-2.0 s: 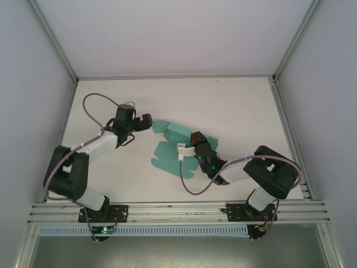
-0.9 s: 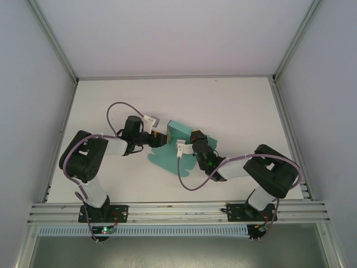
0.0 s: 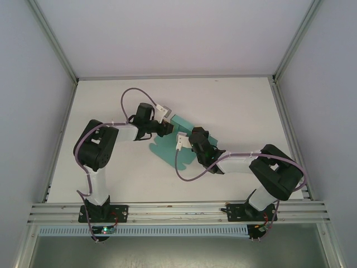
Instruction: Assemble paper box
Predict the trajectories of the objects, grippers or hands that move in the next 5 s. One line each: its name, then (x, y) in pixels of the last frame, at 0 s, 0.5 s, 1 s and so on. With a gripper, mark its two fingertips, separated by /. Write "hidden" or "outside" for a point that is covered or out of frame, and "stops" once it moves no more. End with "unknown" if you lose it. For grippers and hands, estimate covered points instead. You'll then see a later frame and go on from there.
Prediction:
teal paper box: (180, 141) (179, 143) (175, 147) (173, 146) (175, 145) (175, 146) (168, 151) (170, 150) (171, 150) (167, 149) (165, 148)
robot's left gripper: (174, 125)/(175, 126) (171, 127)/(171, 127) (165, 131)/(166, 131) (165, 129)/(168, 129) (165, 130)/(166, 130) (161, 129)/(167, 131) (156, 128)/(166, 131) (160, 128)/(168, 131) (166, 130)/(167, 130) (154, 126)/(154, 127) (150, 125)/(151, 125)
robot's right gripper: (194, 130)/(195, 129) (193, 130)/(193, 130) (188, 133)/(188, 132) (188, 136)/(188, 135) (190, 135)/(190, 134) (190, 136)/(190, 136) (188, 139)/(188, 138) (189, 138)/(189, 138) (189, 137)/(190, 137) (192, 129)/(206, 115) (195, 122)/(210, 112)

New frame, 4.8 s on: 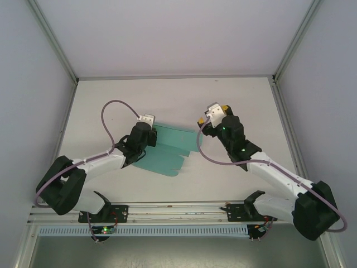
teal paper box: (165, 148) (164, 147) (164, 146) (164, 145) (166, 142) (167, 140) (167, 141) (166, 142) stops
robot's right gripper: (202, 117)/(219, 108) (187, 128)/(201, 117) (179, 129)/(196, 116) (174, 121)/(192, 111) (195, 131)/(215, 126) (200, 144)/(203, 145) (192, 138)/(192, 138) (179, 135)/(180, 135) (177, 135)/(179, 135) (210, 128)/(219, 128) (203, 134)/(213, 133)

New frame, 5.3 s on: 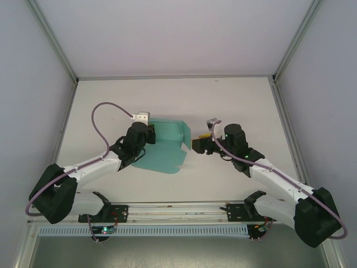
robot's right gripper: (190, 140)/(198, 137) (175, 141)/(183, 135) (172, 140)/(181, 134) (173, 137)/(182, 132) (183, 134)/(192, 130) (191, 132)/(191, 132) (185, 134)/(188, 133) (170, 139)/(178, 136) (199, 127)/(215, 122) (197, 135)/(210, 133) (175, 140)/(185, 134)

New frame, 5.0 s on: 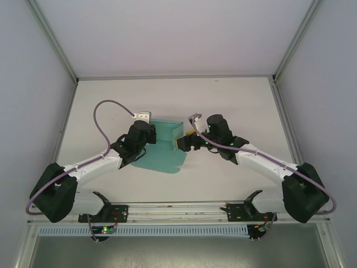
teal paper box: (160, 145) (162, 144) (168, 141) (171, 140) (174, 139) (174, 137) (175, 135) (175, 134) (173, 135) (172, 136) (171, 138)
robot's right gripper: (175, 140)/(185, 134) (171, 136)/(182, 130) (180, 129)/(181, 129) (186, 122)/(186, 122) (187, 124)/(192, 123) (183, 121)/(187, 120) (185, 120)/(186, 119) (187, 114)/(188, 114) (186, 113)/(187, 113) (184, 118)/(193, 116) (178, 120)/(196, 115)

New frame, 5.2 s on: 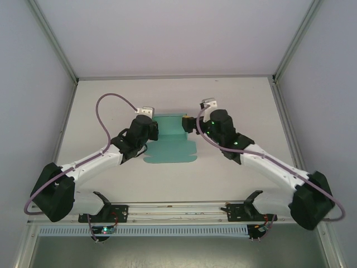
teal paper box: (170, 138) (171, 153) (177, 151) (180, 150) (180, 150) (180, 150) (178, 149) (176, 147) (174, 146) (169, 132) (166, 122)
robot's left gripper: (153, 122)/(154, 122) (167, 133)/(168, 134) (180, 138)/(181, 139) (182, 132)/(184, 143) (161, 101)/(177, 115) (119, 142)/(139, 141) (116, 143)/(136, 140) (117, 143)/(137, 141) (117, 143)/(137, 141) (116, 143)/(136, 140) (124, 132)/(142, 127)
robot's right gripper: (185, 115)/(204, 111) (207, 126)/(227, 124) (211, 131)/(230, 129) (211, 132)/(229, 131) (197, 128)/(211, 118) (176, 131)/(176, 117) (179, 138)/(177, 128) (180, 140)/(179, 132) (178, 137)/(178, 136) (178, 131)/(178, 130) (179, 104)/(180, 103)

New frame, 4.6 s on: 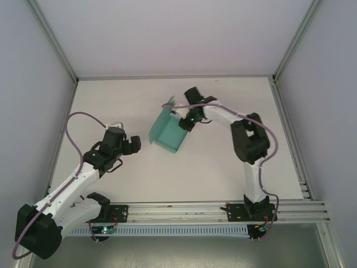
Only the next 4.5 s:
teal paper box: (168, 128) (165, 120) (168, 116) (172, 115) (180, 123) (185, 129) (186, 131) (185, 131) (184, 130) (181, 129)
robot's left gripper: (116, 142)/(135, 139) (131, 127)/(147, 124) (148, 116)/(161, 115) (148, 113)/(163, 113) (117, 136)/(137, 132) (113, 138)/(133, 134) (120, 139)/(140, 137) (126, 136)/(145, 135) (127, 135)/(147, 134) (130, 135)/(148, 134)
robot's right gripper: (181, 125)/(181, 124) (175, 110)/(176, 109) (166, 119)/(167, 118) (172, 117)/(173, 117) (194, 122)/(195, 122) (195, 147)/(197, 147) (191, 138)/(205, 138) (195, 139)/(205, 140) (197, 142)/(198, 142) (195, 130)/(195, 130)

